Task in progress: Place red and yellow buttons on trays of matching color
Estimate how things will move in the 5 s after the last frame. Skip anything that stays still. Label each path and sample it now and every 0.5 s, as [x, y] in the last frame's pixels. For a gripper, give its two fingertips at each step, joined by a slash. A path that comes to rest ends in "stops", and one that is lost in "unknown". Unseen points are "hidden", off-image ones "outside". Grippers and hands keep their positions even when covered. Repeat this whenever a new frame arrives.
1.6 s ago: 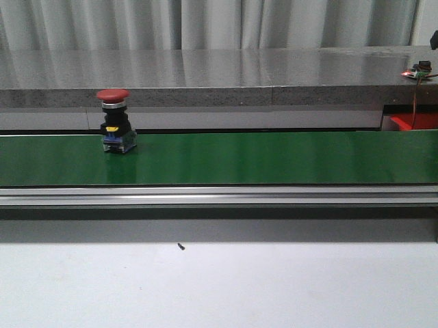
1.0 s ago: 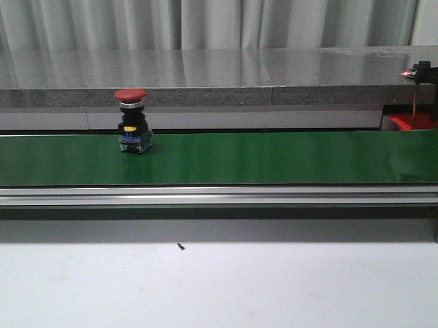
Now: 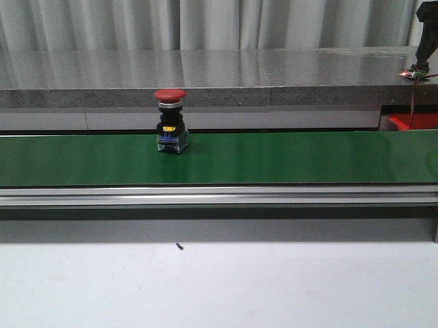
red push button: [171, 121] [192, 121] [213, 120] [232, 119] [247, 112] [262, 105] [340, 79] [437, 49] hidden hidden hidden
robot's right gripper: [429, 58]/outside [385, 35]/[427, 36] [315, 57]/[338, 54] [264, 110]/[284, 107] [245, 126]/[266, 123] [247, 125]/[263, 123] [323, 69]/[339, 69] outside outside outside outside

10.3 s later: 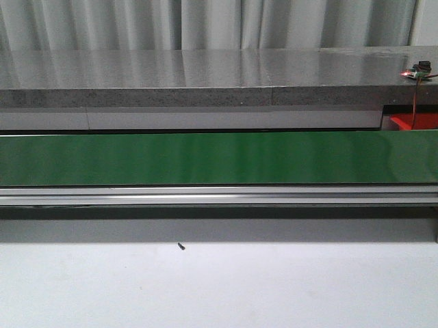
yellow push button: hidden hidden hidden hidden hidden hidden hidden hidden hidden [10, 134] [20, 133]

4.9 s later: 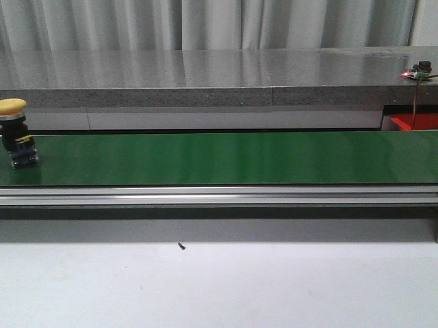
yellow push button: [16, 133] [35, 133] [59, 133] [82, 133] [104, 133] [126, 133] [147, 132] [169, 132] [188, 132] [217, 119] [281, 73]
red push button: hidden hidden hidden hidden hidden hidden hidden [6, 134] [21, 133] [42, 133] [65, 132]
robot's right gripper: outside outside outside outside outside [360, 8]/[360, 8] [233, 13]/[261, 23] [165, 64]/[200, 76] [172, 104]/[205, 108] [180, 116]/[203, 119] [300, 55]/[323, 61]

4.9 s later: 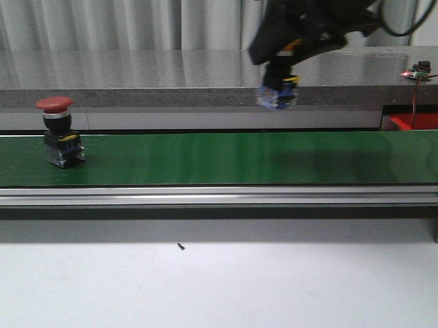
red push button: [61, 133] [78, 132] [96, 132] [117, 132] [138, 132] [161, 131] [184, 131] [206, 131] [226, 130] [247, 130] [268, 130]
robot's right gripper: [257, 59]/[279, 65] outside outside outside outside outside outside outside outside [350, 48]/[388, 56] [266, 86]/[298, 91]

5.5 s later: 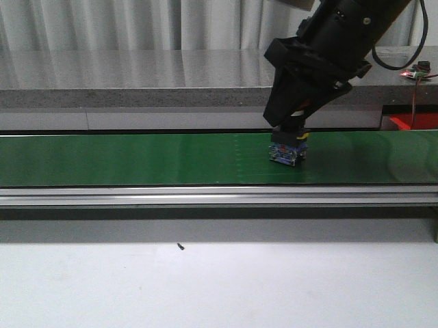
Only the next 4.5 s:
red push button: [290, 130] [319, 65] hidden hidden hidden hidden hidden hidden hidden hidden
robot's right gripper: [275, 122]/[294, 122] [300, 58]/[320, 58] outside outside outside outside outside outside outside outside

